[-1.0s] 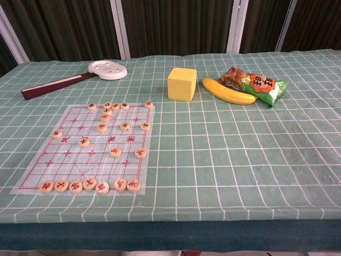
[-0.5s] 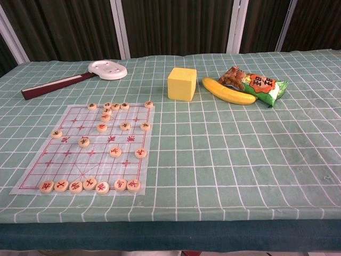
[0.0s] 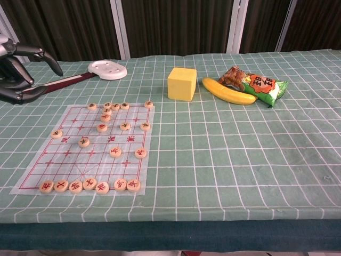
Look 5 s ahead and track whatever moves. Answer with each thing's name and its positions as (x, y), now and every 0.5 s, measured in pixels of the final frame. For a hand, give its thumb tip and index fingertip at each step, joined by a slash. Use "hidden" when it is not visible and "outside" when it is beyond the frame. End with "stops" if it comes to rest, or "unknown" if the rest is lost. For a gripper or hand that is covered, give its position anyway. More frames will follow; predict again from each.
round wooden chess piece with red character: (106, 118) (106, 118) (106, 118) (106, 118) (106, 118) (106, 118) (106, 118) (106, 118) (105, 118) (104, 118) (102, 111)
silver and black robot hand: (46, 88)/(61, 75) (84, 81)/(98, 70) (99, 99)/(112, 82) (100, 108)/(113, 94) (104, 116)/(116, 105) (104, 116)/(114, 105) (102, 118)/(112, 108) (100, 121)/(110, 111) (101, 121)/(110, 113) (100, 122)/(107, 115) (98, 115)/(106, 107)

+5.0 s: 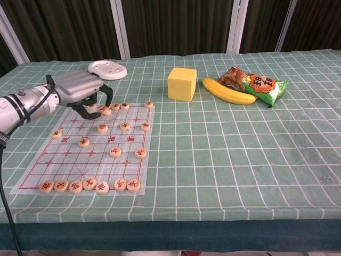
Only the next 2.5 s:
round wooden chess piece with red character: (104, 110) (81, 118) (81, 124) (83, 125) stops
silver and black robot hand: (100, 114)/(107, 106) (77, 122)/(85, 114) (78, 128)/(84, 119) (80, 129)/(87, 120) (79, 128)/(88, 118) (78, 124)/(89, 113)

